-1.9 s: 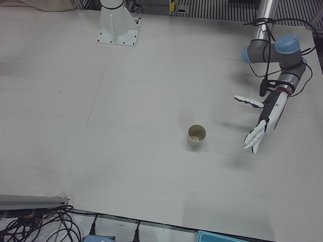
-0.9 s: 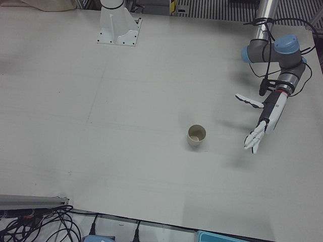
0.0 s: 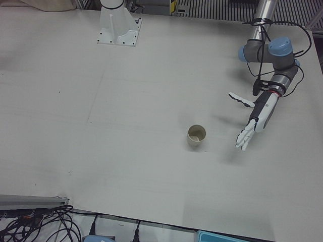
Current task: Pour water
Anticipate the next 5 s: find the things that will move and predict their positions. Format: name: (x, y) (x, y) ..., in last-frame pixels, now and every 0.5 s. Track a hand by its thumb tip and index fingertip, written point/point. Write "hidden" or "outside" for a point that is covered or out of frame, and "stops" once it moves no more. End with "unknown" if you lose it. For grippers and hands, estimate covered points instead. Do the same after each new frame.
beige cup: (196, 135) (196, 135) (196, 135) (196, 135) (196, 135) (196, 135) (195, 135) (193, 134) (190, 133) (184, 128) (179, 124)
white five-fingered robot hand: (229, 93)/(236, 146) (211, 105)/(214, 148) (204, 111)/(208, 152) (200, 116)/(204, 157) (197, 119)/(200, 159) (195, 119)/(198, 160) (192, 118)/(192, 155) (188, 117)/(186, 147) (184, 116)/(179, 141) (177, 115)/(173, 135) (170, 114)/(167, 130)

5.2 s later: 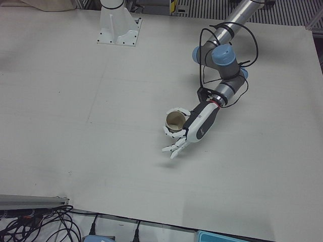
beige cup: (176, 122) (173, 117) (170, 112) (170, 111) (171, 110) (172, 111) (171, 111) (142, 102) (96, 88) (61, 78) (52, 74)
white five-fingered robot hand: (167, 113)/(165, 127) (163, 108)/(161, 122) (159, 102)/(158, 117) (159, 101)/(158, 116) (160, 101)/(158, 116) (161, 101)/(160, 116) (160, 101)/(158, 116) (134, 92)/(129, 107) (92, 78)/(82, 93) (61, 68)/(48, 82) (51, 64)/(38, 78)

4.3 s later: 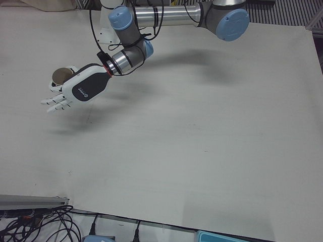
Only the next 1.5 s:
beige cup: (65, 79) (55, 75) (46, 71) (37, 67)
white five-fingered robot hand: (64, 69)/(51, 83) (54, 65)/(41, 79) (45, 62)/(32, 76) (36, 58)/(22, 72)

